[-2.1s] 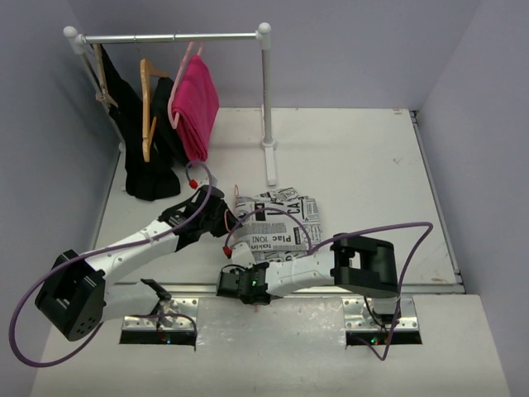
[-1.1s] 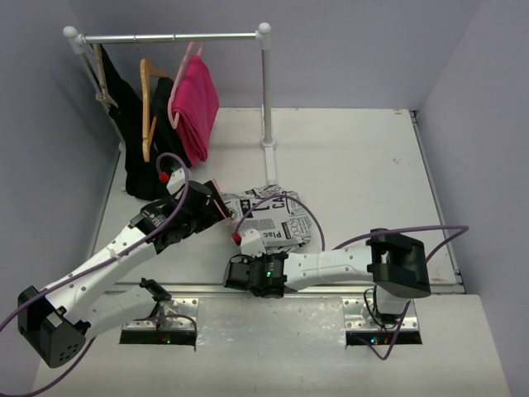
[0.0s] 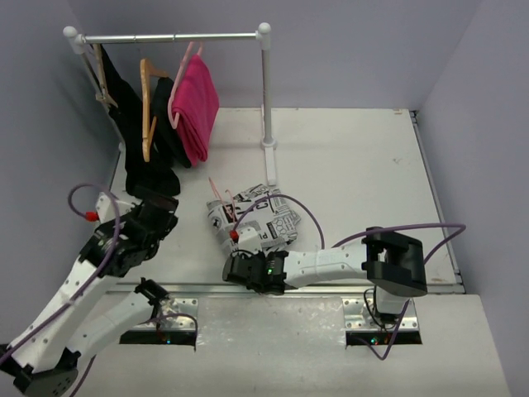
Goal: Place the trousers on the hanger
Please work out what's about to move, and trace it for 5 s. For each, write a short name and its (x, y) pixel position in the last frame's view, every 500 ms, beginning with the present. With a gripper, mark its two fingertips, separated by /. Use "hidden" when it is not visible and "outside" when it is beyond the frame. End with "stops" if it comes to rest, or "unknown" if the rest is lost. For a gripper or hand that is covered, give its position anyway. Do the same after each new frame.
newspaper-print trousers: (254, 223) (251, 225) (232, 231) (202, 226) (194, 193) (217, 147) (240, 161) (256, 181) (258, 171) (254, 156) (248, 140)
thin pink wire hanger: (235, 230) (222, 236) (204, 246) (193, 233) (201, 187) (230, 139) (250, 151) (266, 167) (277, 157) (273, 140) (264, 121)
pink plastic hanger: (183, 83) (183, 83) (183, 83) (183, 83) (185, 82) (190, 77) (192, 74) (193, 77) (192, 74) (190, 77) (189, 80)
robot's left gripper: (156, 230)/(171, 201) (144, 228)/(161, 209) (139, 229)/(160, 211) (128, 231)/(151, 213) (155, 237)/(175, 224) (171, 234)/(190, 226) (203, 227)/(222, 222) (200, 216)/(219, 213) (172, 220)/(195, 216) (152, 221)/(180, 218) (152, 222)/(180, 219)
robot's right gripper: (251, 274)/(251, 274) (239, 278)/(239, 278) (229, 290)/(229, 290) (201, 283)/(201, 283) (207, 230)/(207, 230) (236, 189)/(236, 189) (265, 201)/(265, 201) (282, 215)/(282, 215) (291, 204)/(291, 204) (294, 186)/(294, 186) (272, 162)/(272, 162)

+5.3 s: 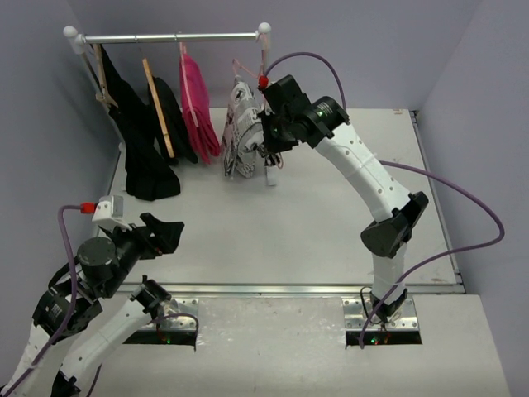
newspaper-print trousers: (245, 130) (238, 117) (239, 107) (238, 101) (236, 104) (235, 111) (239, 116) stops
thin pink wire hanger: (260, 109) (248, 98) (249, 91) (247, 88) (246, 90) (247, 95) (249, 96) stops
robot's left gripper: (154, 226)/(182, 223) (156, 226)/(183, 224) (156, 226)/(184, 224) (157, 227)/(184, 225) (158, 226)/(185, 225) (158, 226)/(185, 225) (159, 226)/(187, 223) (160, 224)/(188, 220) (160, 224)/(189, 220) (152, 211)/(183, 201) (131, 210)/(161, 196)
robot's right gripper: (267, 151)/(267, 151) (254, 141)/(254, 141) (250, 131)/(250, 131) (249, 127)/(249, 127) (246, 130)/(246, 130) (244, 130)/(248, 130) (249, 131)/(275, 126) (265, 172)/(284, 165) (256, 155)/(273, 150) (334, 214)/(366, 205) (377, 234)/(411, 229)

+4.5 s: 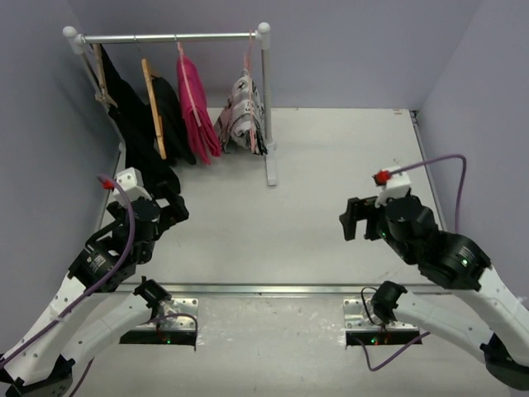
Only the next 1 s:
robot's left gripper: (148, 210)/(180, 199) (131, 209)/(161, 195) (132, 210)/(163, 196)
robot's right gripper: (341, 217)/(374, 209) (377, 234)/(411, 229) (362, 234)/(396, 227)

